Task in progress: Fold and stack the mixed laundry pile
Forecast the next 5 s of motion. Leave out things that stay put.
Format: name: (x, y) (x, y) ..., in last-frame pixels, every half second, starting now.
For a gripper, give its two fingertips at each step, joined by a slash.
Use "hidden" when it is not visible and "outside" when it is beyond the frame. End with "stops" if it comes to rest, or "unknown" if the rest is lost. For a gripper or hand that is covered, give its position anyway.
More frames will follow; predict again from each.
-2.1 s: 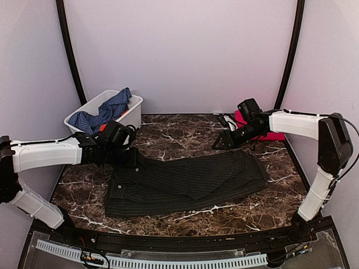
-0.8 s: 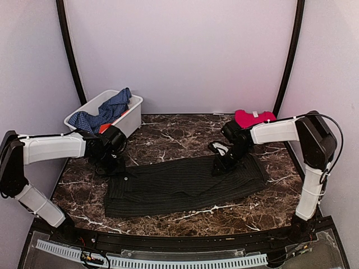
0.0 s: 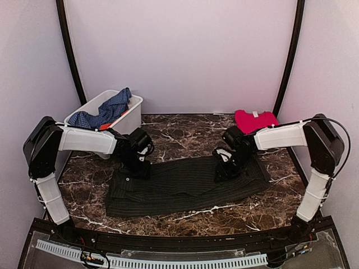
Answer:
dark pinstriped shirt: (185, 184) (162, 176) (162, 173) (166, 173) (190, 176) (193, 176) (194, 173) (195, 167) stops
robot's left gripper: (139, 176)/(148, 178) (122, 183)/(131, 182) (142, 164)/(154, 166) (143, 179)/(153, 182) (188, 191)/(197, 194) (183, 167)/(192, 168) (186, 171)/(194, 170) (178, 162)/(187, 159) (160, 185)/(170, 183) (164, 202)/(172, 199) (168, 206)/(172, 205)
robot's right gripper: (215, 181)/(222, 179) (188, 153)/(194, 151) (200, 139)/(207, 137) (206, 140)/(210, 140) (208, 131)/(212, 130) (210, 124)/(215, 123) (207, 154)/(211, 155) (207, 136)/(213, 138) (221, 172)/(227, 174) (219, 195)/(225, 199) (216, 202)/(219, 205)

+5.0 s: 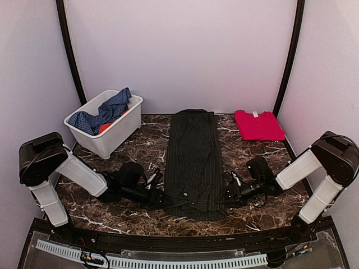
dark pinstriped shirt: (194, 166) (195, 169) (194, 160) (194, 152) (195, 144) (194, 140) (192, 139) (191, 139) (191, 145) (191, 156) (192, 167)
robot's left gripper: (169, 207)/(173, 204) (170, 212)/(173, 210) (175, 211)/(175, 211) (178, 174)/(179, 174) (177, 142)/(178, 142) (175, 142)/(176, 142) (166, 133)/(175, 130) (154, 133)/(165, 129) (175, 148)/(181, 146) (176, 149)/(183, 147) (170, 180)/(177, 179)
robot's right gripper: (216, 203)/(219, 205) (218, 211)/(220, 212) (215, 205)/(215, 205) (213, 175)/(213, 175) (212, 141)/(212, 141) (209, 141)/(209, 141) (212, 126)/(217, 129) (205, 135)/(210, 138) (187, 148)/(191, 150) (195, 148)/(199, 151) (199, 184)/(204, 186)

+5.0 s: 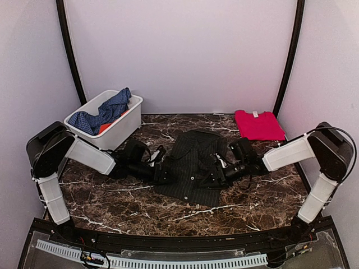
robot's left gripper: (168, 181)/(176, 179) (170, 175)/(180, 174) (172, 183)/(182, 182) (173, 183)/(183, 183) (167, 172)/(179, 172) (165, 152)/(172, 151) (170, 161)/(174, 160) (166, 151)/(171, 150) (160, 141)/(170, 139) (176, 161)/(184, 160) (167, 167)/(178, 168)
robot's right gripper: (201, 185)/(206, 187) (199, 188)/(205, 192) (190, 171)/(197, 175) (190, 144)/(196, 149) (188, 147)/(193, 152) (193, 126)/(197, 130) (186, 162)/(187, 162) (188, 168)/(189, 169) (187, 151)/(190, 153) (192, 158)/(194, 159) (197, 166)/(201, 168)

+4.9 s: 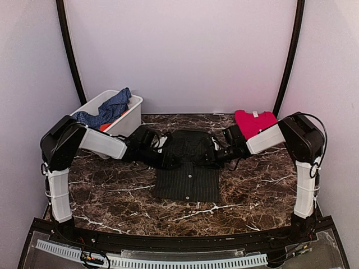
dark pinstriped shirt: (188, 166) (186, 169) (186, 169) (188, 172) (190, 176) (191, 185) (192, 189) (193, 183) (192, 177) stops
robot's left gripper: (170, 165)/(180, 166) (160, 155)/(176, 172) (167, 193)/(171, 214) (180, 195)/(180, 204) (181, 198)/(181, 198) (183, 210)/(183, 210) (186, 194)/(186, 195) (188, 172)/(188, 172) (188, 155)/(188, 157) (185, 154)/(185, 159) (170, 128)/(177, 138)
robot's right gripper: (197, 164)/(200, 166) (189, 144)/(193, 144) (179, 169)/(183, 169) (180, 169)/(183, 168) (180, 176)/(183, 175) (183, 152)/(187, 150) (191, 161)/(195, 160) (189, 166)/(191, 166) (189, 169)/(190, 169) (204, 151)/(209, 150) (220, 145)/(228, 147)

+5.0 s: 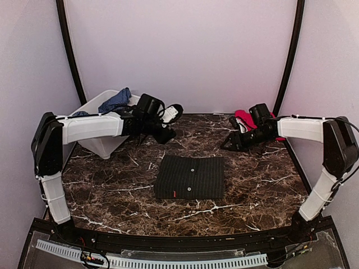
dark pinstriped shirt: (190, 178) (190, 178) (189, 176) (188, 173) (187, 168) (186, 168) (184, 167) (185, 168) (186, 168) stops
robot's left gripper: (167, 127)/(175, 136) (158, 153)/(168, 153) (170, 157)/(171, 156) (164, 152)/(165, 152) (164, 153)/(164, 153) (146, 137)/(160, 134) (166, 167)/(178, 163) (166, 177)/(176, 169) (163, 171)/(174, 166) (175, 156)/(185, 150) (158, 159)/(169, 152)
robot's right gripper: (221, 148)/(228, 149) (218, 156)/(225, 159) (215, 158)/(216, 158) (212, 149)/(212, 149) (211, 153)/(211, 153) (212, 122)/(222, 125) (185, 162)/(191, 168) (189, 170)/(194, 180) (196, 165)/(201, 174) (186, 146)/(191, 155) (196, 149)/(201, 159)

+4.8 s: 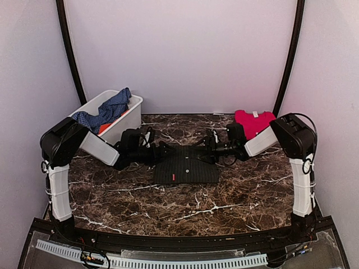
dark pinstriped shirt: (186, 165) (186, 165) (186, 165) (186, 165) (187, 166) (190, 169) (193, 169) (200, 169) (214, 160) (287, 133) (248, 162)
robot's left gripper: (163, 158)/(174, 151) (152, 146)/(167, 146) (194, 167)/(202, 183) (210, 180)/(211, 187) (213, 179)/(213, 180) (218, 176)/(218, 177) (216, 181)/(216, 182) (214, 178)/(216, 185) (187, 151)/(200, 171) (174, 152)/(188, 171) (151, 139)/(169, 151)
robot's right gripper: (192, 148)/(198, 158) (207, 135)/(212, 142) (226, 162)/(232, 169) (230, 169)/(235, 178) (227, 168)/(232, 180) (214, 161)/(219, 175) (208, 167)/(210, 175) (207, 172)/(207, 172) (228, 155)/(228, 156) (287, 127)/(287, 127) (233, 169)/(234, 169)

